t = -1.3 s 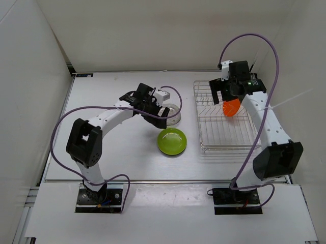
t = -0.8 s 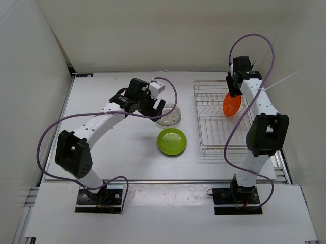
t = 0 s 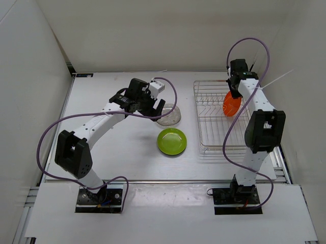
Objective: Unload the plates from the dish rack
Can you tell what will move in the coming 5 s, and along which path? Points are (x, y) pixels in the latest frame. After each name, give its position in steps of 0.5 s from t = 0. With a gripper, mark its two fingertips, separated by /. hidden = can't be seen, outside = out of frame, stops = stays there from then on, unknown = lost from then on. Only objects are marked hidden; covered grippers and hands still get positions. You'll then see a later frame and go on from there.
orange plate: (232, 104) (232, 103) (241, 96) (210, 103) (191, 114) (189, 115) (184, 122) (176, 132) (171, 138) stops
robot's left gripper: (148, 108)/(161, 117) (148, 108)/(161, 117) (149, 107)/(161, 116) (164, 101)/(174, 109) (175, 109)/(182, 114) (178, 111)/(179, 111) (169, 122)/(169, 122) (164, 131)/(164, 131) (162, 130)/(165, 133) (157, 123)/(166, 132) (118, 97)/(133, 102)
robot's right gripper: (239, 98)/(242, 97) (241, 97)/(241, 97) (253, 87)/(253, 87) (226, 92)/(226, 92) (201, 106)/(201, 106) (201, 106)/(201, 106) (195, 113)/(207, 104) (197, 114)/(210, 105) (197, 114)/(210, 104) (199, 113)/(213, 104) (232, 101)/(250, 99)

